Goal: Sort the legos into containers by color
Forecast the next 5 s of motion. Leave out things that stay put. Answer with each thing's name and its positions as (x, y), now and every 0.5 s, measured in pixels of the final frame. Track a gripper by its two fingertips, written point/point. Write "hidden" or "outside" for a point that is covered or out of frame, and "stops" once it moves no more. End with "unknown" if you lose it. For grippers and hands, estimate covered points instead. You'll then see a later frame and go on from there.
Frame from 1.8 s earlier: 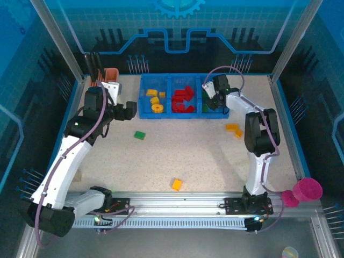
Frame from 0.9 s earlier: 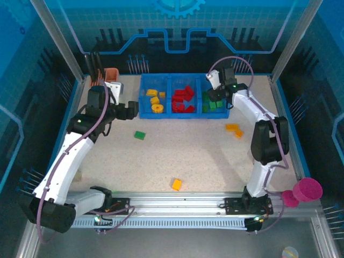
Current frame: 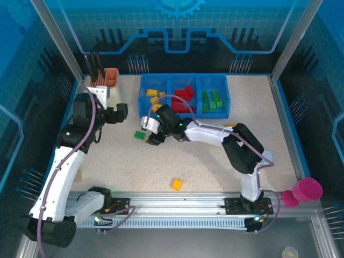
green lego brick: (140, 135) (140, 135) hidden hidden hidden hidden hidden hidden hidden hidden (210, 94)
robot's left gripper: (100, 104)/(123, 105) (98, 108)/(120, 109) (97, 109)/(120, 110) (97, 111)/(120, 112) (98, 112)/(120, 112) (105, 114)/(126, 115) (113, 119)/(133, 120) (132, 143)/(151, 146) (152, 160)/(170, 166) (163, 173)/(179, 182) (167, 180)/(181, 186)
robot's right gripper: (147, 139)/(150, 128) (139, 135)/(143, 125) (138, 139)/(142, 129) (137, 141)/(141, 133) (144, 141)/(146, 137) (187, 116)/(191, 112) (208, 93)/(212, 92) (207, 91)/(211, 89) (204, 96)/(212, 94) (203, 95)/(212, 93) (204, 92)/(213, 89)

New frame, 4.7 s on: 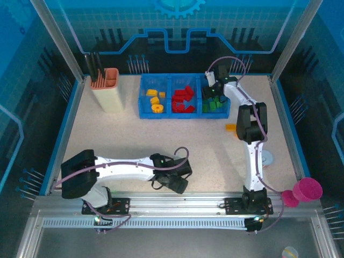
robot's left gripper: (165, 178)/(180, 186) (170, 182)/(180, 187) (170, 172)/(175, 175) (161, 103)/(167, 105) (154, 96)/(160, 97) (156, 96)/(163, 97) (152, 91)/(164, 94) (151, 88)/(163, 91) (149, 85)/(161, 88) (138, 89)/(153, 92) (109, 103)/(127, 105)
robot's right gripper: (203, 95)/(212, 93) (204, 90)/(214, 87) (209, 91)/(220, 87) (229, 108)/(241, 108) (232, 121)/(245, 123) (237, 132)/(249, 135) (233, 136)/(244, 139) (233, 131)/(243, 135) (236, 133)/(242, 134) (230, 127)/(236, 126) (179, 94)/(184, 91)

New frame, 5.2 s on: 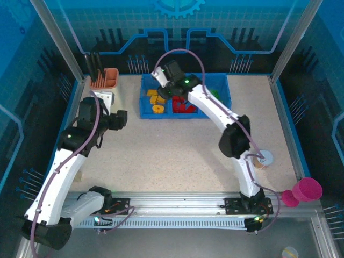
long yellow lego brick: hidden (232, 127) (232, 127) (232, 127) (232, 127) (232, 127) (232, 127) (232, 128) (233, 128) (234, 128) (226, 121)
robot's left gripper: (104, 111)/(122, 113) (103, 118)/(122, 120) (106, 117)/(125, 119) (111, 114)/(130, 117) (116, 108)/(135, 112) (115, 108)/(135, 111) (112, 108)/(133, 111) stops
robot's right gripper: (161, 92)/(165, 88) (152, 97)/(156, 93) (151, 102)/(160, 93) (205, 98)/(219, 90) (237, 125)/(251, 128) (232, 121)/(245, 126) (229, 122)/(241, 126) (228, 124)/(238, 126) (226, 128)/(238, 129) (230, 131)/(236, 131) (226, 124)/(231, 123)

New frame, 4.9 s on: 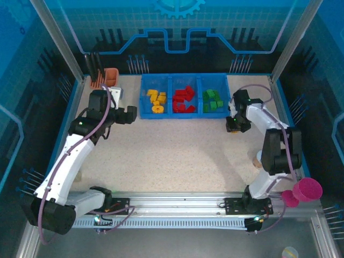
long yellow lego brick: (234, 128) (197, 93) (165, 82) (153, 86) (149, 93) hidden hidden (151, 105) stops
robot's left gripper: (111, 107)/(132, 109) (109, 106)/(131, 109) (108, 108)/(129, 110) (108, 108)/(130, 110) (108, 108)/(129, 109) (108, 108)/(130, 109) (107, 107)/(129, 108) (105, 111)/(126, 111) (100, 134)/(120, 131) (108, 128)/(126, 127) (112, 119)/(130, 118)
robot's right gripper: (230, 130)/(235, 130) (201, 95)/(206, 92) (162, 86)/(166, 82) (151, 88)/(155, 85) (150, 99)/(152, 96) (147, 104)/(150, 99) (149, 108)/(153, 100) (151, 97)/(158, 85) (189, 113)/(206, 100) (212, 125)/(233, 117) (228, 132)/(249, 129)

